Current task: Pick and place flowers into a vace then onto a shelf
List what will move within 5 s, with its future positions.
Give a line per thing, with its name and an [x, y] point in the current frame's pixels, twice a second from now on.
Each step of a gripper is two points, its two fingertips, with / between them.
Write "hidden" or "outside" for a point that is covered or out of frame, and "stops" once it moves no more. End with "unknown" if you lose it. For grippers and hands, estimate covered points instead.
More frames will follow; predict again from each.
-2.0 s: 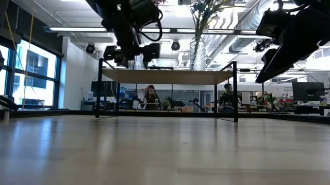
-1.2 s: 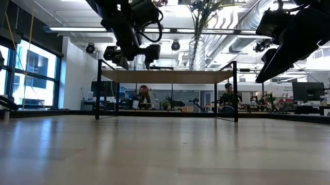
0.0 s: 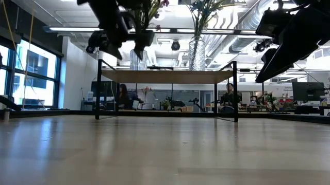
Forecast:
robot's left gripper: [123, 60]/[144, 60] [122, 48]/[142, 43] [117, 34]/[135, 23] [113, 21]/[126, 9] [108, 47]/[115, 32] [98, 57]/[102, 42] [88, 72]/[93, 57] [84, 79]/[91, 67] [84, 79]/[91, 66] [84, 61]/[89, 46] [89, 54]/[81, 43]
robot's right gripper: [266, 74]/[257, 82] [266, 74]/[257, 82] [266, 74]/[257, 82] [255, 52]/[249, 69] outside outside/[275, 12] [277, 6]/[260, 31] [271, 31]/[257, 45] stops

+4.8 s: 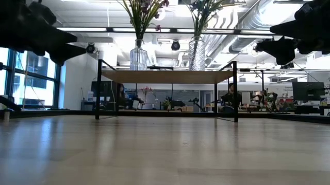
robot's left gripper: [87, 52]/[78, 39] [89, 53]/[81, 42] [90, 55]/[86, 46] stops
robot's right gripper: [270, 32]/[257, 46] [270, 32]/[257, 46] [270, 32]/[257, 46] [268, 34]/[256, 45] [267, 35]/[256, 43] [282, 31]/[261, 41] [275, 35]/[256, 46] stops

